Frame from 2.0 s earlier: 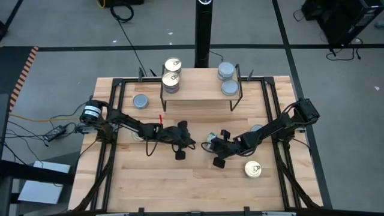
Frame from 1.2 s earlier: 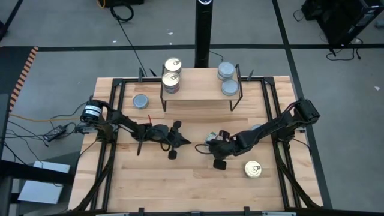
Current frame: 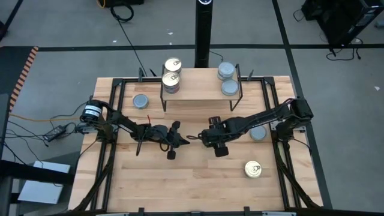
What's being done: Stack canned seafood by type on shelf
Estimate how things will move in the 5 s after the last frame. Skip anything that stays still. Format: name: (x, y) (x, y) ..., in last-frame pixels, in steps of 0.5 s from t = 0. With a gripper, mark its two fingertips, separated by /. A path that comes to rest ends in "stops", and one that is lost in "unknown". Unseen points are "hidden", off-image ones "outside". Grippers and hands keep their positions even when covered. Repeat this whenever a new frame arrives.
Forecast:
blue-gray seafood can: hidden hidden hidden (208, 141) (208, 141) (208, 141) (208, 144) (207, 150) (206, 155) stops
robot's left gripper: (190, 143)/(189, 143) (189, 143)/(189, 143) (189, 143)/(189, 144) (189, 143)/(189, 144) (189, 144)/(189, 144) (188, 144)/(188, 145) (188, 144)/(188, 145) (189, 144)/(189, 144) (189, 147)/(189, 147) (191, 148)/(191, 148) (196, 147)/(196, 150)
robot's right gripper: (213, 143)/(211, 134) (210, 142)/(208, 132) (209, 144)/(207, 133) (209, 143)/(208, 133) (209, 144)/(208, 134) (210, 145)/(209, 135) (211, 145)/(209, 136) (211, 142)/(210, 138) (209, 145)/(209, 143) (215, 164)/(215, 164) (214, 164)/(214, 163)

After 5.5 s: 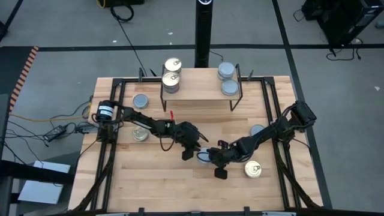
blue-gray seafood can: (205, 155) (204, 148) (220, 128) (222, 126) (219, 134) (215, 143) (212, 147) (210, 146) (209, 146) (208, 146) (207, 144)
robot's left gripper: (199, 146)/(199, 150) (196, 146)/(196, 146) (197, 144)/(197, 144) (198, 144)/(198, 145) (199, 142)/(199, 142) (200, 142)/(200, 143) (204, 137)/(204, 138) (204, 141)/(204, 141) stops
robot's right gripper: (213, 163)/(213, 163) (212, 164)/(213, 163) (216, 155)/(216, 155) (226, 130)/(226, 130) (212, 141)/(212, 141) (223, 150)/(223, 150) (221, 154)/(221, 153) (218, 152)/(218, 152) (216, 152)/(216, 152) (214, 152)/(214, 151) (210, 147)/(210, 146)

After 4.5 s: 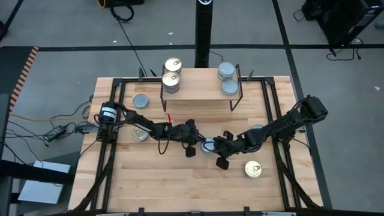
robot's left gripper: (202, 141)/(202, 141) (202, 141)/(202, 141) (200, 141)/(200, 141) (198, 137)/(198, 137) (191, 138)/(191, 138) (189, 139)/(189, 139) (187, 140)/(187, 140) stops
robot's right gripper: (214, 152)/(214, 151) (210, 147)/(210, 146) (206, 139)/(206, 138) (205, 140)/(205, 139) (204, 140)/(205, 138) (201, 140)/(203, 135) (200, 138)/(202, 131) (206, 137)/(207, 128) (205, 141)/(206, 128) (208, 142)/(205, 130) (208, 143)/(202, 132)

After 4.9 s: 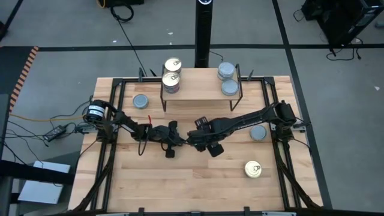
robot's right gripper: (208, 143)/(202, 132) (209, 143)/(202, 133) (208, 142)/(202, 132) (208, 142)/(202, 133) (208, 142)/(202, 133) (208, 142)/(202, 133) (207, 141)/(202, 132) (208, 143)/(203, 135) (208, 142)/(205, 137) (207, 140)/(205, 135) (213, 123)/(213, 117)

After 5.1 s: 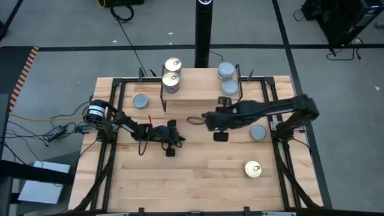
blue-gray seafood can: hidden (219, 102) (221, 95) (223, 88) (227, 82) stops
robot's right gripper: (214, 121)/(215, 115) (218, 107)/(221, 101) (219, 98)/(223, 94) (222, 91)/(226, 87) (226, 82)/(230, 79) (224, 83)/(227, 81) (224, 84)/(228, 83) (225, 85)/(230, 83) (223, 84)/(231, 81) (226, 83)/(234, 80) (229, 84)/(234, 82)

